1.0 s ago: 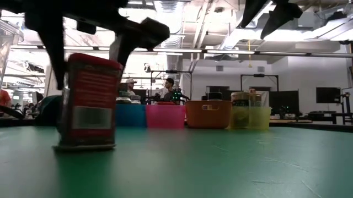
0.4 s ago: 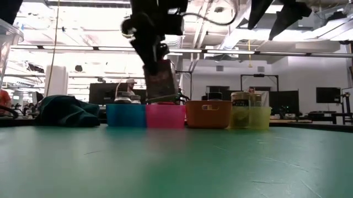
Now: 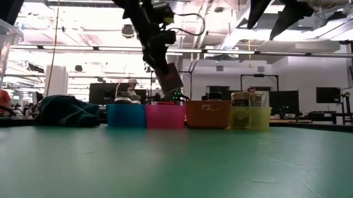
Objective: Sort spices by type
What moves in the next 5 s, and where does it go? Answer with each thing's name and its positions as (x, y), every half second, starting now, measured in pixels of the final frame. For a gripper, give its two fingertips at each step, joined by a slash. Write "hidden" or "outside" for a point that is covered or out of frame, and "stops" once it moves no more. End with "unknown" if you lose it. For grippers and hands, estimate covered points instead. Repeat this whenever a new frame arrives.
red spice tin: (169, 79) (166, 105) (162, 113) stops
robot's left gripper: (164, 76)/(167, 73) (162, 97)/(165, 97) (160, 100)/(163, 100) (161, 92)/(164, 91) (162, 60)/(167, 56) (154, 41)/(159, 34) (137, 35)/(140, 23) (130, 50)/(132, 33) (123, 49)/(124, 34) (112, 49)/(112, 38) (112, 57)/(113, 50)
robot's right gripper: (249, 30)/(270, 41) (245, 29)/(268, 40) (245, 29)/(268, 40) (245, 28)/(269, 40) (257, 22)/(276, 35) (250, 37)/(266, 59) (251, 38)/(259, 64) (252, 41)/(255, 68) (260, 26)/(259, 50) (275, 25)/(273, 48) (277, 23)/(275, 44)

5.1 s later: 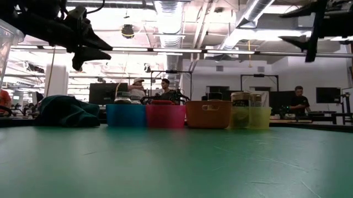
robot's left gripper: (112, 59)/(113, 52) (110, 61)/(110, 55) (105, 74)/(107, 71) (90, 95)/(93, 92) (87, 97)/(89, 96) stops
robot's right gripper: (278, 18)/(276, 39) (271, 41)/(270, 60) (270, 49)/(271, 68) (269, 52)/(271, 70) stops

